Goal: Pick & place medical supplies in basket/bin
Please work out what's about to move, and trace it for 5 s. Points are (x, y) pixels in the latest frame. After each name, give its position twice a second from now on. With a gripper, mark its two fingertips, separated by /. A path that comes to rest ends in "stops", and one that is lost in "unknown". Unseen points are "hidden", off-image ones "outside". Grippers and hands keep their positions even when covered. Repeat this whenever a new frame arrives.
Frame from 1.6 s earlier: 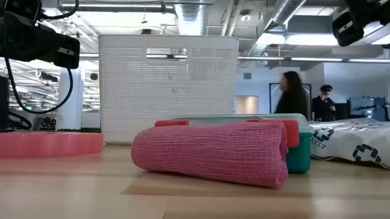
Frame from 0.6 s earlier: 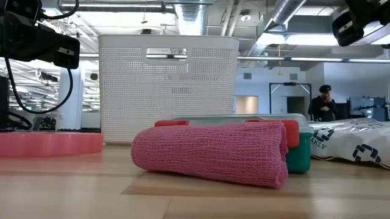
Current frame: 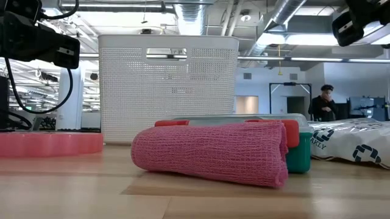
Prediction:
robot's left gripper: (62, 41)/(62, 41) (62, 41)/(62, 41) (62, 41)/(62, 41) (62, 41)/(62, 41) (65, 26)/(65, 26) (82, 2)/(82, 2) outside (78, 16)/(73, 5) outside outside outside

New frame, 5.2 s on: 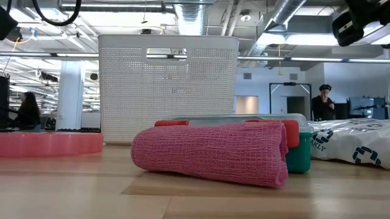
white wrapped gauze roll: hidden hidden hidden hidden (56, 18) (112, 20) (173, 52) hidden hidden hidden hidden
robot's left gripper: outside outside outside outside outside outside (172, 53)/(175, 53) (169, 99)/(172, 98) (170, 97)/(178, 96) (191, 53)/(199, 50) (197, 37)/(203, 33)

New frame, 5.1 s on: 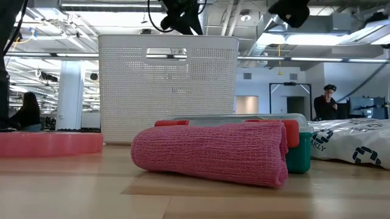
small white packet: hidden hidden hidden hidden hidden (352, 78) (223, 4) hidden hidden hidden hidden
robot's left gripper: (195, 39)/(201, 35) (193, 35)/(200, 32) (201, 23)/(207, 18) (202, 16)/(208, 12) (202, 16)/(208, 12) outside outside outside stops
robot's right gripper: outside/(270, 10) outside outside outside outside (370, 86)/(369, 89) (198, 1)/(200, 3) (186, 69)/(188, 69) (184, 76)/(187, 77) (184, 83)/(190, 85) (186, 11)/(190, 20)

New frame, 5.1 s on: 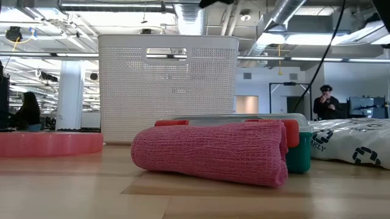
pink bandage roll: (210, 153) (210, 153) (210, 153) (210, 153) (210, 152) (209, 152) (207, 154) (210, 146) (199, 140) (180, 151) (184, 154)
robot's right gripper: outside/(198, 8) outside (214, 64)/(218, 87) (220, 98)/(222, 103) (190, 87)/(198, 101) (183, 129)/(193, 127) (179, 172)/(189, 165) (184, 157)/(186, 156) (179, 116)/(179, 118) (157, 12)/(157, 12) outside

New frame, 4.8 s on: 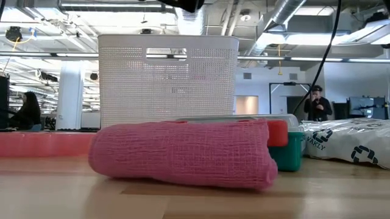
pink bandage roll: (184, 154) (184, 154) (185, 154) (186, 154) (174, 153) (152, 129) hidden (193, 4) hidden hidden hidden
robot's right gripper: outside (157, 21)/(159, 29) (199, 30)/(197, 75) (172, 90)/(180, 117) (145, 180)/(158, 185) (129, 170)/(132, 173) outside outside (172, 66)/(174, 66) (181, 118)/(185, 117) (180, 116)/(188, 115)

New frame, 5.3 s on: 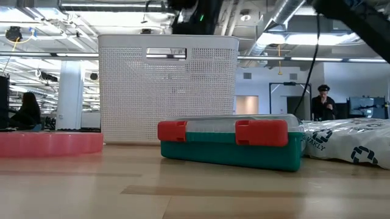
white perforated basket: (168, 89) (168, 89) (168, 89) (168, 89) (168, 89) (168, 89) (168, 89) (168, 89) (162, 89) (155, 89) (149, 89)
green box with red latches: (232, 142) (232, 142) (232, 142) (232, 142) (232, 142) (232, 142) (232, 142) (232, 142) (229, 142) (225, 142) (222, 142)
white Vakly plastic packet: (353, 142) (353, 142) (353, 142) (353, 142) (353, 142) (351, 142) (345, 141) (318, 138) (305, 136) (295, 136) (288, 135)
robot's right gripper: (186, 76)/(193, 78) outside outside outside/(376, 57) outside outside outside/(377, 103) (335, 127)/(324, 110) (287, 123)/(280, 110) (276, 129)/(269, 116) (283, 130)/(283, 129)

